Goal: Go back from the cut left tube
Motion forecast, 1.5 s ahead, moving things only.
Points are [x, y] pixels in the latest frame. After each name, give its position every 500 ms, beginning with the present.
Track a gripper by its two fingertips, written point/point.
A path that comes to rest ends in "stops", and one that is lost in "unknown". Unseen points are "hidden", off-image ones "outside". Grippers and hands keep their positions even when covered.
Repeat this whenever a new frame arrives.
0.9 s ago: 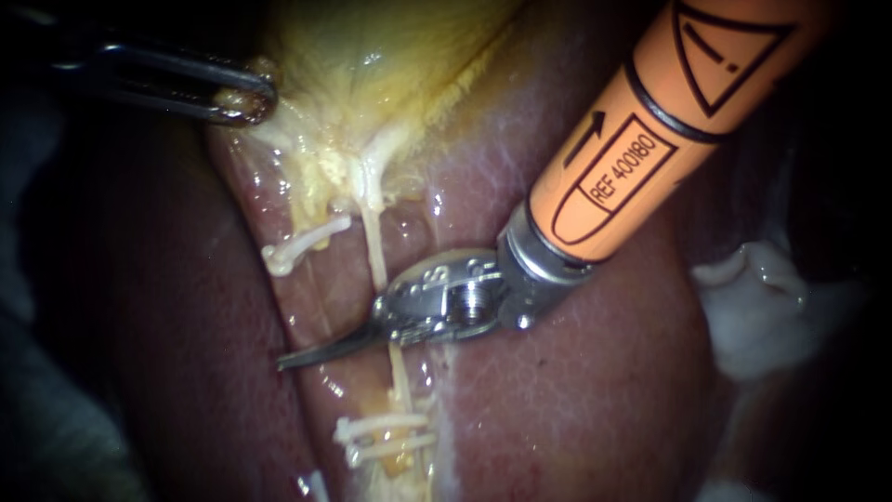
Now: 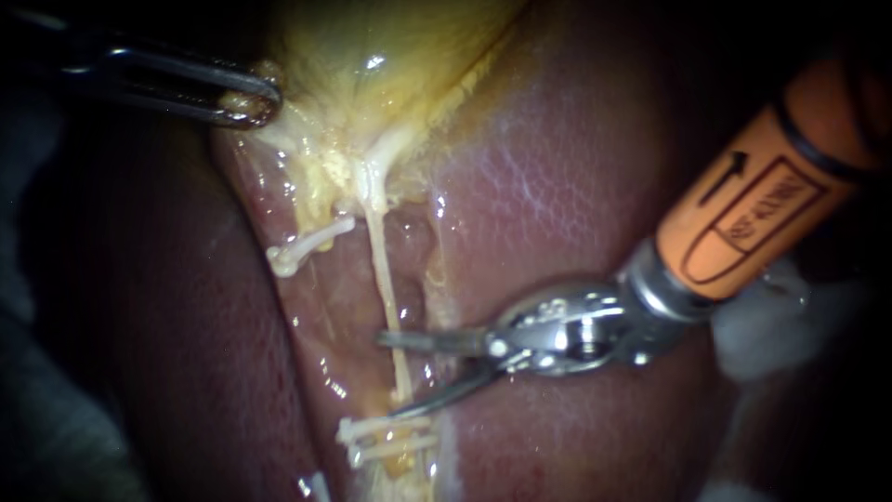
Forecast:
yellow-green gallbladder: [390, 77] [396, 80] [412, 93] [422, 100]
left gripper: [277, 107]/[277, 88] [288, 114]/[286, 94] [337, 152]/[340, 129] [367, 174]/[372, 149]
right gripper: [378, 337]/[389, 416] [510, 266]/[514, 358] [525, 259]/[530, 350] [534, 255]/[539, 346]

